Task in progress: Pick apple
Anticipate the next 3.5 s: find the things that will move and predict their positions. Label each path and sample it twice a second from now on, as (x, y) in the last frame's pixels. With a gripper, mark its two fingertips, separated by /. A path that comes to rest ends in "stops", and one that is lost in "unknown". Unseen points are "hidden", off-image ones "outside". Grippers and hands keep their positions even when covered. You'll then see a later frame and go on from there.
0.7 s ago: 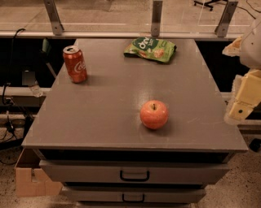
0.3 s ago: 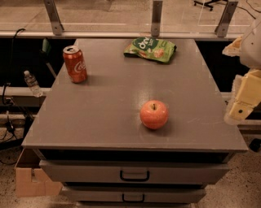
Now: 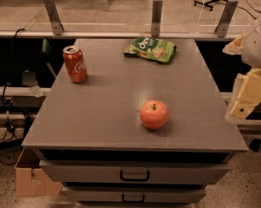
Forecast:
red apple: (154, 115) (154, 115) (154, 115) (154, 115) (154, 115) (154, 114) (156, 102) (161, 86)
robot gripper: (230, 120)/(223, 51) (213, 130)/(206, 70) (195, 137)/(187, 82) (178, 143)/(168, 90) (169, 146)/(159, 93) (155, 133)/(152, 100) (152, 118)/(153, 92) (156, 100)/(158, 77)

